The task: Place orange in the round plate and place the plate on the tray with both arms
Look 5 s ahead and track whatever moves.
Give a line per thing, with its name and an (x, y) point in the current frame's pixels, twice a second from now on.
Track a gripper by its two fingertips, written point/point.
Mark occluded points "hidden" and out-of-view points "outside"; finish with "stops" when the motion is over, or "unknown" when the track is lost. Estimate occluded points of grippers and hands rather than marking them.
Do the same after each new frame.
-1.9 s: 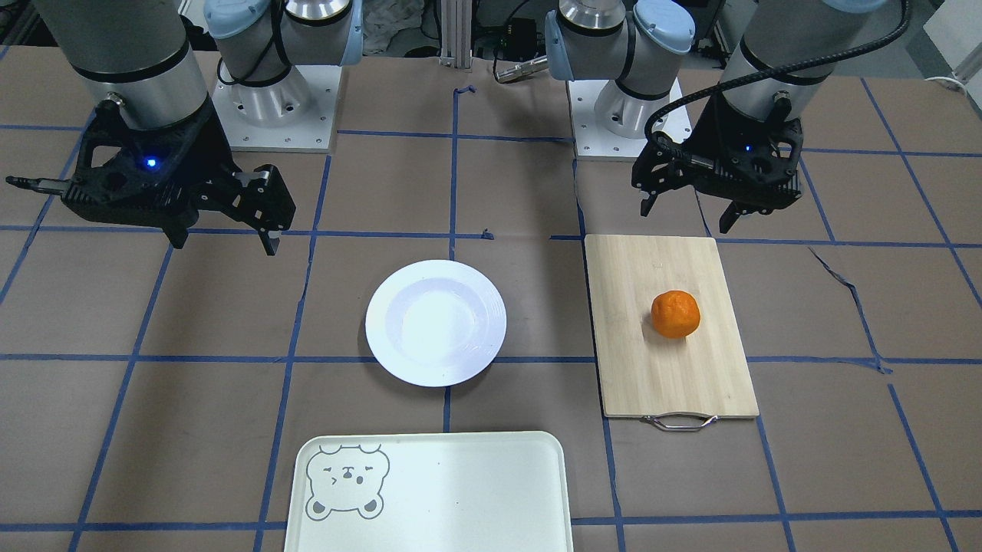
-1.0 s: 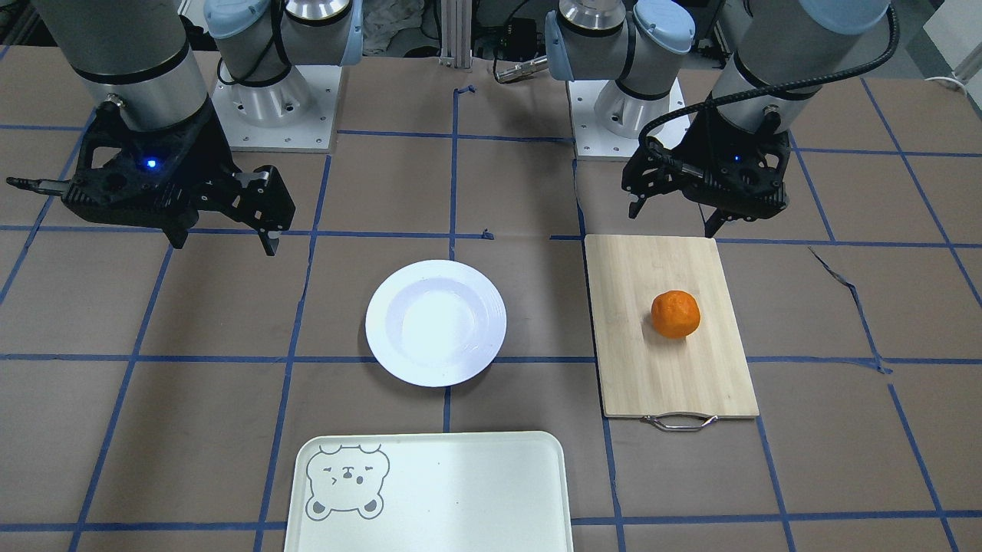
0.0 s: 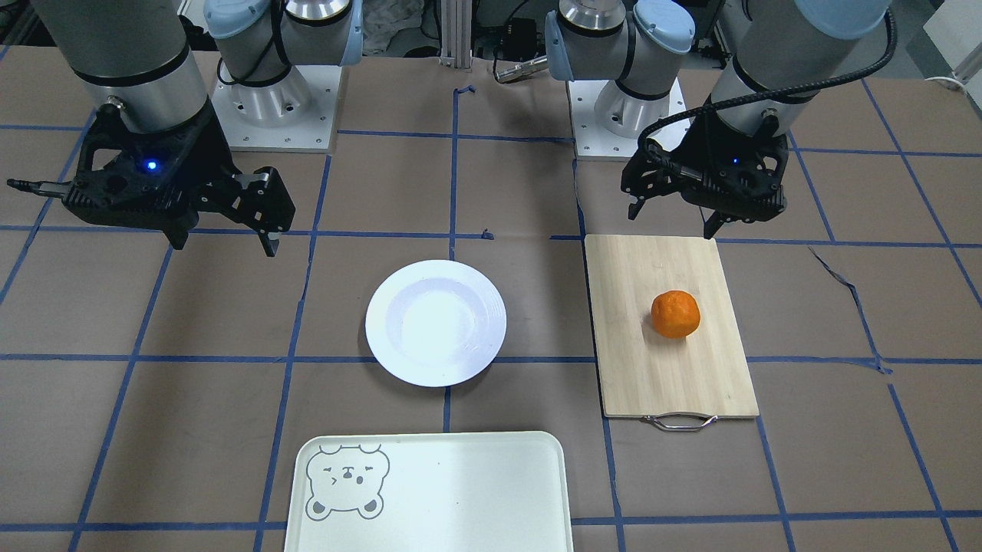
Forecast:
robot's left gripper: (702, 233)/(633, 216) (701, 234)/(633, 217) (702, 235)/(634, 219) (703, 236)/(635, 219) (724, 242)/(656, 229) (741, 259)/(682, 254) (722, 287)/(671, 287) (710, 299)/(661, 301) (703, 303)/(655, 304) (697, 306)/(652, 309) (696, 320)/(661, 324)

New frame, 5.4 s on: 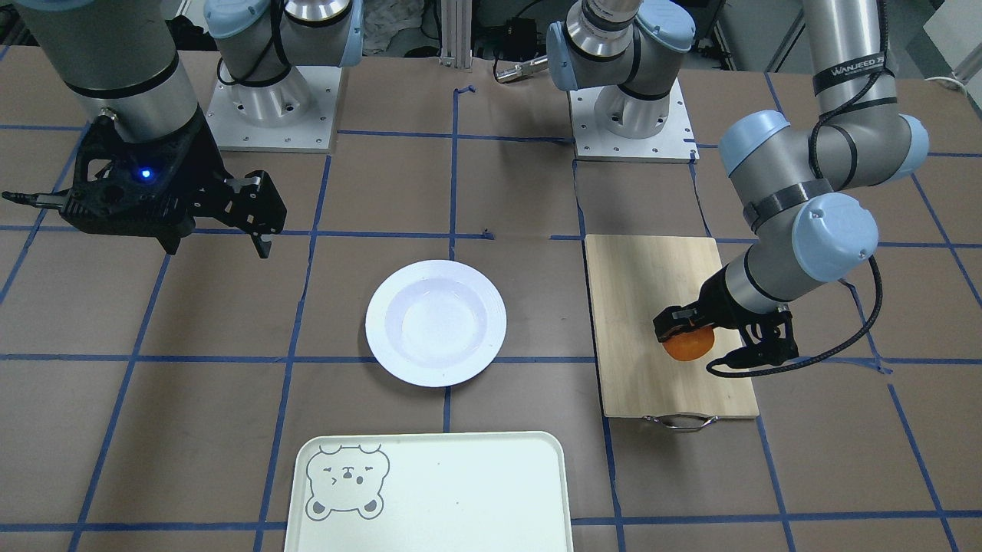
orange: (689, 337) (595, 343) (527, 341) (476, 334) (429, 326) (414, 305) (412, 315) (411, 321) (411, 322) (415, 322) (425, 322)
robot's left gripper: (697, 327)/(660, 335) (631, 335)/(592, 347) (498, 322)/(456, 328) (446, 317)/(404, 320) (450, 312)/(394, 315) (495, 323)/(437, 323) (592, 321)/(532, 325) (658, 313)/(597, 317) (694, 301)/(633, 306) (697, 294)/(635, 297) (704, 282)/(640, 285)
robot's right gripper: (263, 252)/(179, 248) (264, 251)/(180, 248) (264, 251)/(180, 248) (264, 251)/(180, 248) (276, 256)/(196, 254) (321, 286)/(253, 289) (363, 312)/(308, 315) (380, 326)/(330, 329) (382, 329)/(332, 333) (381, 330)/(331, 334) (397, 325)/(350, 328)

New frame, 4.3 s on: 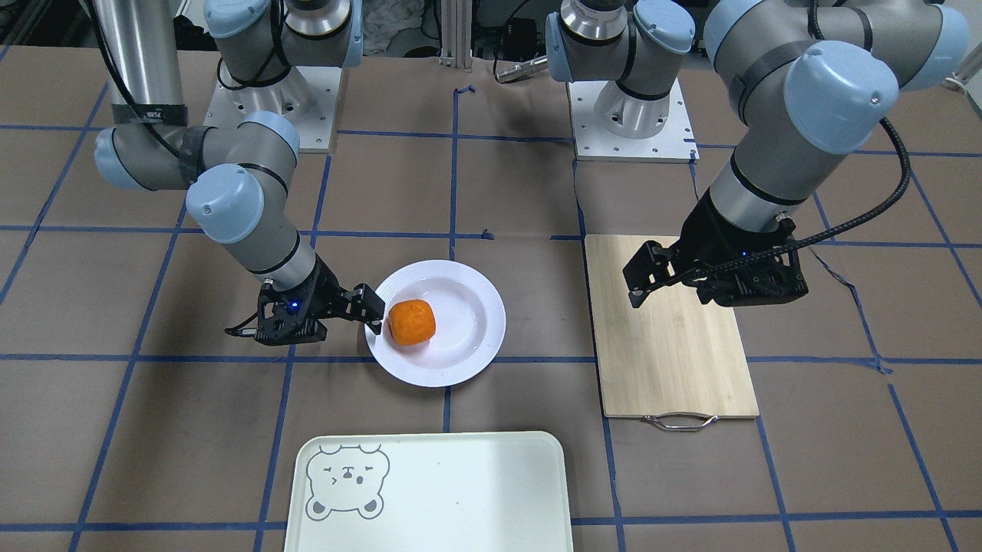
orange: (411, 322) (421, 322) (430, 322) (435, 323) (441, 325) (447, 334) (453, 343) (458, 365) (460, 393) (466, 442) (472, 491)
white round plate: (436, 322) (436, 322) (436, 322) (436, 322) (435, 322) (434, 326) (432, 330) (429, 355) (425, 391) (432, 434) (440, 477)
robot's left gripper: (697, 297)/(635, 301) (700, 289)/(637, 291) (722, 269)/(657, 274) (729, 261)/(663, 268) (730, 261)/(664, 267) (730, 262)/(663, 268) (729, 259)/(662, 264) stops
robot's right gripper: (378, 331)/(328, 336) (388, 328)/(340, 332) (406, 322)/(359, 325) (416, 320)/(371, 323) (416, 326)/(378, 329) (406, 328)/(390, 328) (396, 327)/(391, 327) (390, 335)/(386, 335) (381, 381)/(378, 381) (384, 503)/(381, 503) (395, 531)/(391, 530)

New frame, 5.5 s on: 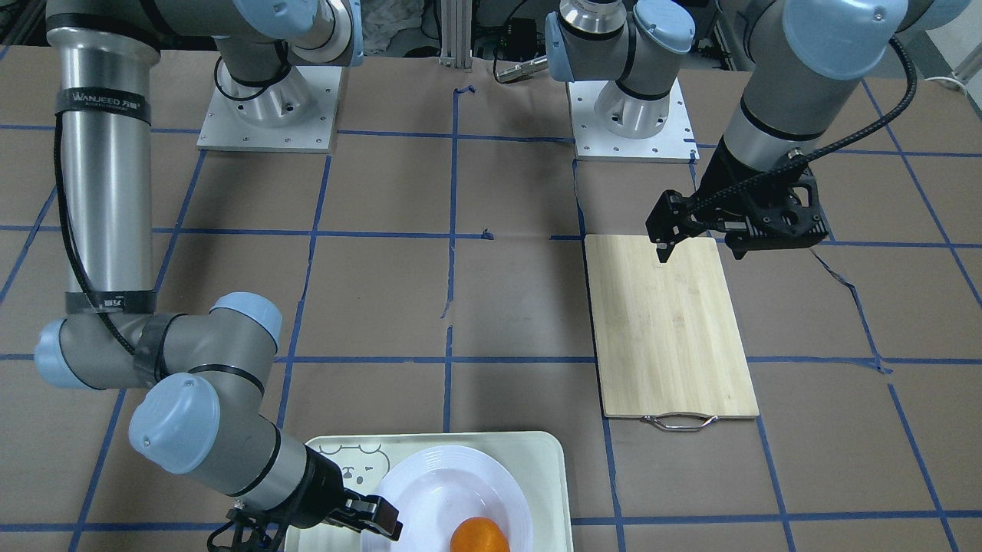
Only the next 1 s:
orange: (479, 544) (468, 535) (458, 526)
robot's right gripper: (394, 532)/(372, 528) (328, 506)/(262, 500) (271, 336)/(186, 333)

